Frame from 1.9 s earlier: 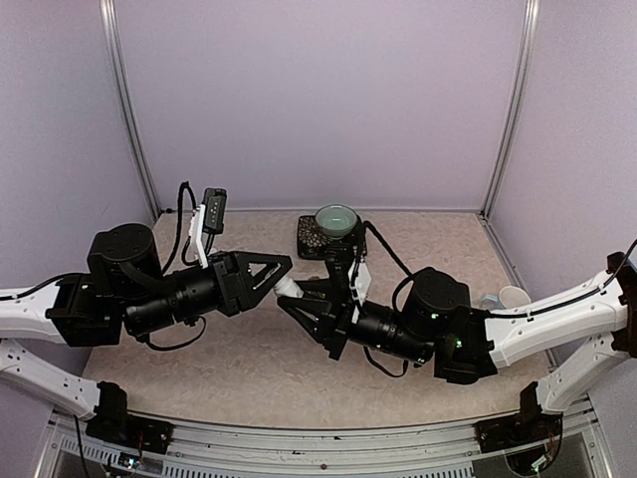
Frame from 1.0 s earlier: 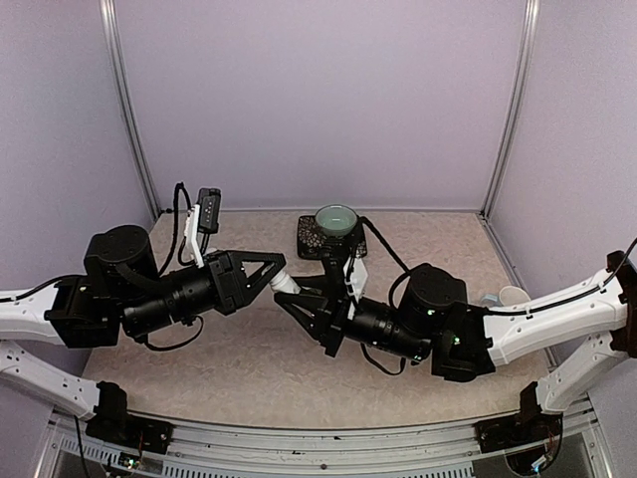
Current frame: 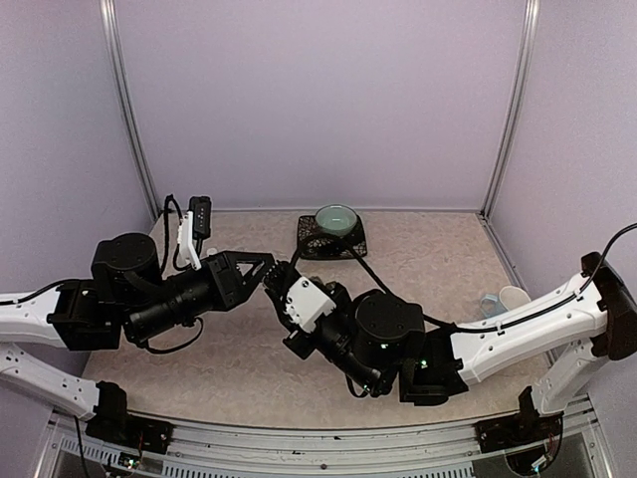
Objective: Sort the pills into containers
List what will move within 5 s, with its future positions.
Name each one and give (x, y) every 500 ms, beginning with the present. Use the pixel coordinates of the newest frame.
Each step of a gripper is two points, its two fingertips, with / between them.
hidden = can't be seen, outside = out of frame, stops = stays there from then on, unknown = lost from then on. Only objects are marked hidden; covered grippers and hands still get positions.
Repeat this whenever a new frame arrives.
small white pill bottle: hidden hidden (290, 288) (296, 295) (303, 301) (319, 276) (350, 269) (357, 292) (353, 306) (342, 320) (331, 335)
white bottle cap: hidden hidden (278, 276) (285, 283) (293, 287) (282, 329) (251, 368) (236, 389) (244, 398) (248, 397) (253, 396)
robot's left gripper: (263, 262)/(272, 259) (272, 262)/(279, 261) (277, 261)/(285, 261) (282, 263)/(290, 265) (292, 274)/(298, 279) (293, 290)/(302, 302) (230, 282)/(254, 287) (209, 339)/(245, 335) (211, 370)/(238, 368) (256, 316)/(283, 320) (297, 316)/(321, 326)
robot's right gripper: (268, 291)/(279, 280) (276, 294)/(285, 283) (281, 295)/(288, 285) (285, 296)/(292, 287) (296, 308)/(299, 300) (316, 274)/(317, 271) (353, 267)/(356, 263) (352, 313)/(356, 306) (350, 313)/(354, 305) (332, 347)/(335, 337) (324, 347)/(326, 337)

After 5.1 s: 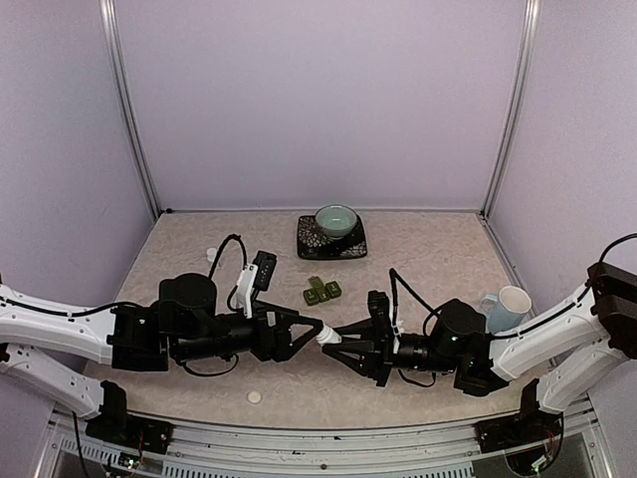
small white pill bottle: (329, 338) (325, 337) (325, 339) (325, 337) (326, 336) (319, 331) (299, 327) hidden hidden hidden (285, 349)
robot's left gripper: (299, 316)/(322, 326) (298, 307)/(318, 317) (308, 315)/(328, 326) (317, 317)/(329, 324) (319, 321)/(328, 327) (317, 318)/(323, 321) (290, 304)/(301, 306) (279, 333)/(291, 337) (277, 337)/(292, 341) (265, 332)/(300, 340) (248, 370)/(283, 381)
robot's right gripper: (324, 346)/(326, 336) (322, 345)/(324, 335) (321, 347)/(324, 337) (320, 345)/(323, 335) (322, 342)/(324, 332) (317, 343)/(324, 320) (323, 344)/(343, 302) (358, 326)/(383, 287) (359, 331)/(384, 293) (358, 334)/(383, 296) (353, 334)/(378, 296)

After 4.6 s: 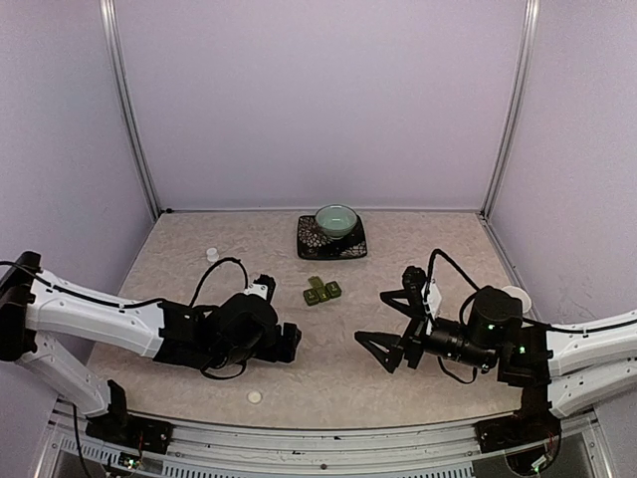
white bottle cap: (254, 396) hidden hidden hidden hidden hidden hidden hidden hidden (93, 338) (91, 347)
robot's left gripper: (260, 329)/(300, 336) (245, 379)/(278, 390) (248, 390)/(270, 399) (247, 394)/(264, 401) (251, 395)/(259, 398) (256, 383)/(266, 387) (228, 351)/(255, 355) (162, 333)/(202, 317) (137, 320)/(172, 293) (98, 322)/(115, 285) (91, 334)/(110, 301)
robot's right gripper: (356, 335)/(381, 297) (352, 331)/(377, 293) (354, 331)/(379, 292) (354, 332)/(378, 293) (351, 337)/(374, 298) (348, 343)/(370, 303) (328, 340)/(349, 297) (318, 344)/(337, 300) (316, 345)/(334, 301) (310, 347)/(327, 303) (309, 351)/(325, 305)

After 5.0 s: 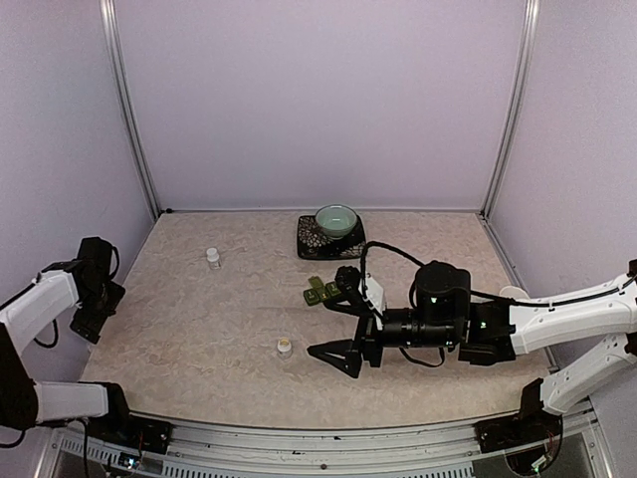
small white pill bottle: (285, 349) (285, 349) (285, 349) (285, 349) (285, 349) hidden hidden (223, 301) (195, 285) (178, 275) (181, 276)
robot's left gripper: (91, 334)/(110, 301) (113, 310)/(143, 286) (176, 293)/(213, 281) (236, 307)/(275, 314) (260, 318)/(299, 330) (268, 335)/(297, 347) (274, 340)/(286, 346) (243, 313)/(254, 316) (176, 279)/(185, 277) (173, 268)/(183, 266) (173, 274)/(188, 270)
robot's right gripper: (309, 351)/(325, 305) (309, 352)/(325, 307) (300, 348)/(323, 315) (313, 329)/(342, 301) (334, 322)/(364, 296) (334, 322)/(365, 296) (337, 319)/(367, 293) (337, 318)/(368, 293) (339, 317)/(370, 292) (345, 320)/(374, 294) (347, 322)/(376, 296)

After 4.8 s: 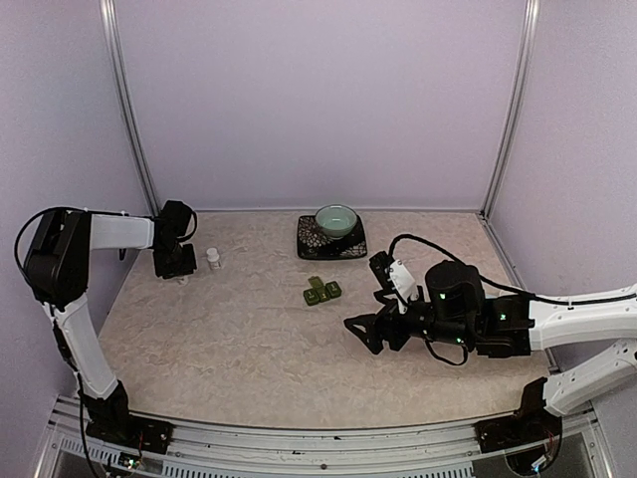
white labelled pill bottle: (213, 258) (213, 258) (213, 258) (213, 258) (213, 258) (215, 259) (227, 260) (272, 268) (330, 282) (364, 313) (373, 324)
robot's left gripper: (175, 273)/(186, 271) (166, 268)/(194, 262) (198, 236)/(231, 232) (207, 249)/(232, 247) (207, 250)/(226, 249) (207, 252)/(219, 252) (214, 253)/(223, 253) (261, 245)/(272, 247) (323, 264)/(334, 270) (359, 294)/(368, 304) (372, 306)/(380, 319)
robot's right gripper: (347, 322)/(376, 296) (347, 322)/(376, 297) (346, 323)/(376, 298) (347, 323)/(376, 298) (346, 324)/(376, 299) (346, 325)/(375, 300) (345, 328)/(374, 301) (342, 339)/(362, 299) (353, 351)/(363, 300) (366, 352)/(364, 298) (377, 341)/(361, 308)

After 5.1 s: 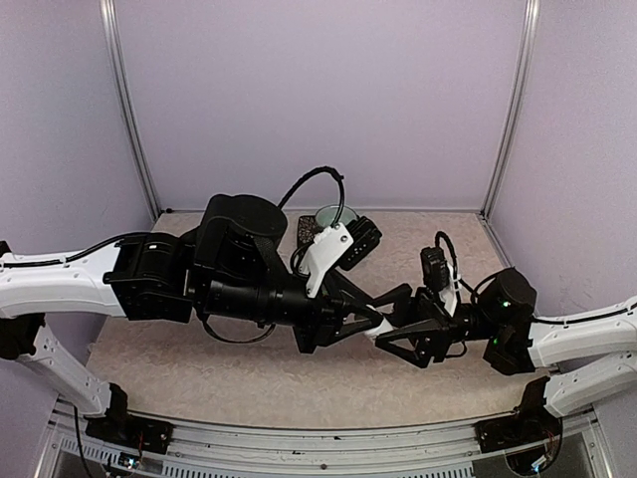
white labelled pill bottle: (374, 325) (375, 325) (382, 312) (389, 298) (392, 300) (394, 304) (391, 301) (385, 298) (385, 305) (382, 305) (380, 303)
robot's left gripper: (372, 306)/(379, 319) (371, 303)/(378, 316) (368, 288)/(381, 299) (354, 274)/(400, 291) (368, 261)/(409, 281) (384, 272)/(418, 294) (379, 274)/(411, 296) (368, 270)/(402, 290) (368, 280)/(399, 298) (375, 289)/(393, 299) (360, 276)/(376, 282)
robot's right gripper: (377, 339)/(362, 309) (374, 337)/(365, 325) (373, 323)/(369, 310) (379, 303)/(379, 290) (371, 317)/(369, 304) (370, 314)/(368, 301) (372, 307)/(371, 294) (374, 305)/(373, 292) (370, 312)/(369, 299) (371, 312)/(370, 298) (370, 318)/(371, 287)

